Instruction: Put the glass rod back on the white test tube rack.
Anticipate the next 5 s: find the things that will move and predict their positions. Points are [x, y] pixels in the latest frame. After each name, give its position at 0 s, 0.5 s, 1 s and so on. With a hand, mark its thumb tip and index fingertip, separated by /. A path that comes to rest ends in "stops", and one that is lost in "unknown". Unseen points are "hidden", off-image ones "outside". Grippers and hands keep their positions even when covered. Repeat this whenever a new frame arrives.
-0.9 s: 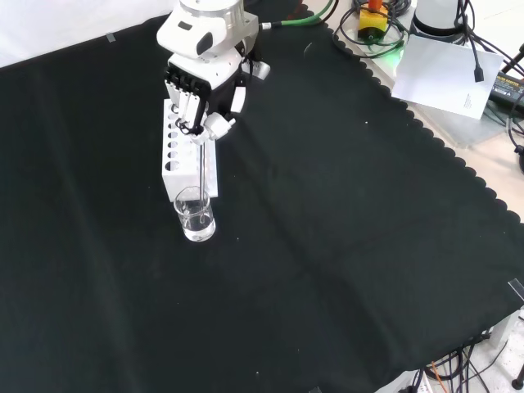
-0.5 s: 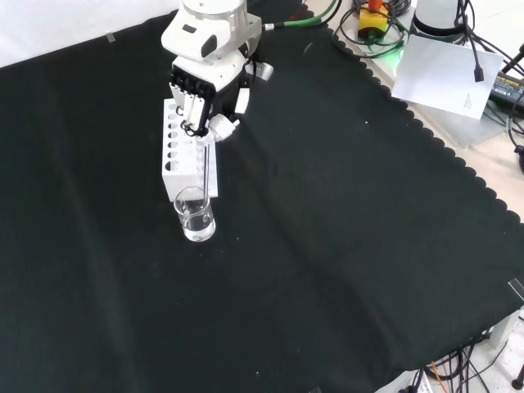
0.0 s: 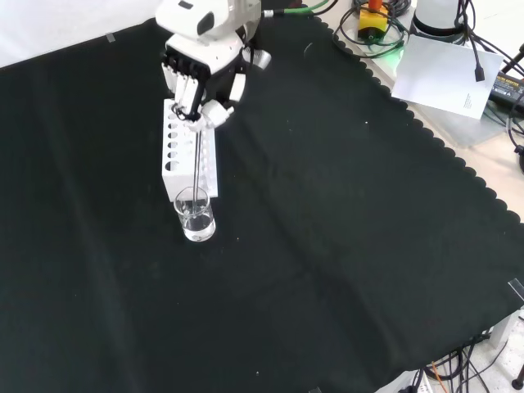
glass rod: [196, 168] [182, 129] [181, 95] [179, 61] [188, 46] [191, 52] [190, 61] [190, 71] [189, 79] [186, 82] [182, 89]
white robot hand: [204, 122]/[194, 126] [191, 78]/[180, 80] [190, 45]/[179, 45] [190, 12]/[178, 11] [198, 2]/[187, 0] [200, 7]/[187, 5] [198, 17]/[186, 15] [196, 26]/[184, 25] [194, 34]/[182, 34] [191, 38]/[178, 38] [185, 46]/[172, 46]

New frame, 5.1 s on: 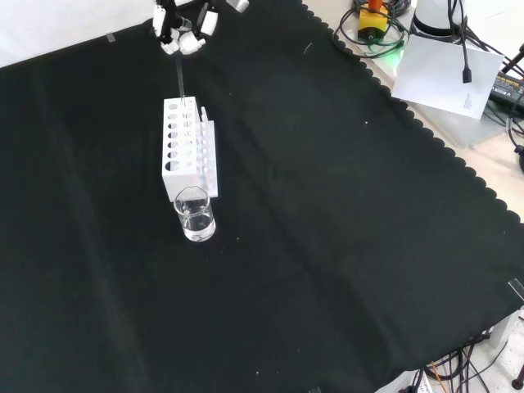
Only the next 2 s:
glass rod: [182, 90] [182, 94] [183, 99] [189, 100] [190, 100]
white robot hand: [184, 48]/[171, 48] [182, 54]/[169, 54] [183, 61]/[170, 62] [190, 54]/[153, 55] [192, 50]/[147, 50]

